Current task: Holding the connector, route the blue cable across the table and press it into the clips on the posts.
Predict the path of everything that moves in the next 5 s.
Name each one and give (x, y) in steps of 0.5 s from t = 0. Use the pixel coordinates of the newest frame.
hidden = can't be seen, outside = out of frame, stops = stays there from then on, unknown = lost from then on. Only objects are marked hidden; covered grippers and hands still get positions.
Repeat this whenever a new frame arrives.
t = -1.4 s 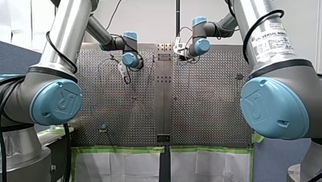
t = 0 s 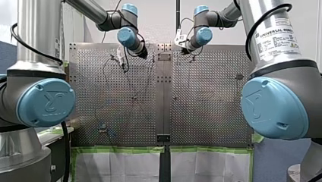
blue cable with connector: (126, 86) (127, 87) (127, 87) (128, 87) (128, 87) (128, 87) (128, 87) (128, 88) (128, 89) (130, 92) (132, 96)
robot's left gripper: (145, 53) (154, 47) (163, 45) (164, 49) (163, 53) (163, 52) (162, 53) (161, 48) (163, 50) (167, 70) (168, 90)
robot's right gripper: (183, 51) (184, 50) (184, 50) (184, 50) (184, 50) (184, 50) (184, 51) (183, 54) (182, 60) (186, 68) (192, 77)

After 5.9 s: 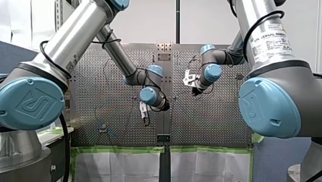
robot's left gripper: (167, 105) (165, 102) (168, 93) (167, 98) (169, 98) (167, 97) (170, 100) (168, 100) (167, 98) (168, 100) (166, 101)
robot's right gripper: (194, 92) (198, 94) (203, 97) (204, 97) (207, 99) (209, 99) (210, 99) (212, 100) (213, 98) (217, 100) (219, 99)

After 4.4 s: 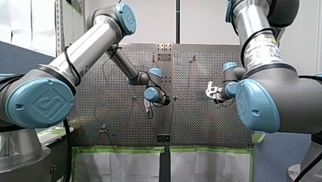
robot's left gripper: (168, 100) (167, 101) (165, 102) (168, 100) (180, 88) (187, 91) (188, 96) (189, 90) (191, 94) (193, 87) (192, 87)
robot's right gripper: (216, 100) (219, 99) (218, 100) (217, 99) (216, 89) (216, 87) (214, 87) (214, 86) (213, 86) (213, 86) (213, 76)

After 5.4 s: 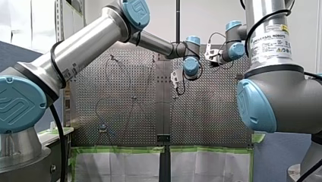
robot's left gripper: (193, 75) (189, 63) (188, 64) (186, 62) (186, 62) (181, 63) (182, 64) (185, 67) (187, 68) (183, 59) (178, 48)
robot's right gripper: (212, 64) (210, 53) (210, 55) (211, 52) (213, 56) (215, 58) (216, 57) (215, 58) stops

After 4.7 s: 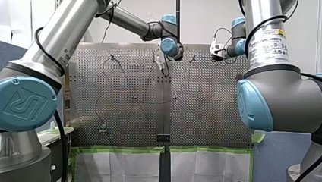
robot's left gripper: (180, 55) (179, 44) (176, 33) (172, 41) (169, 49) (167, 56) (163, 64) (159, 71) (154, 77) (149, 82) (149, 82)

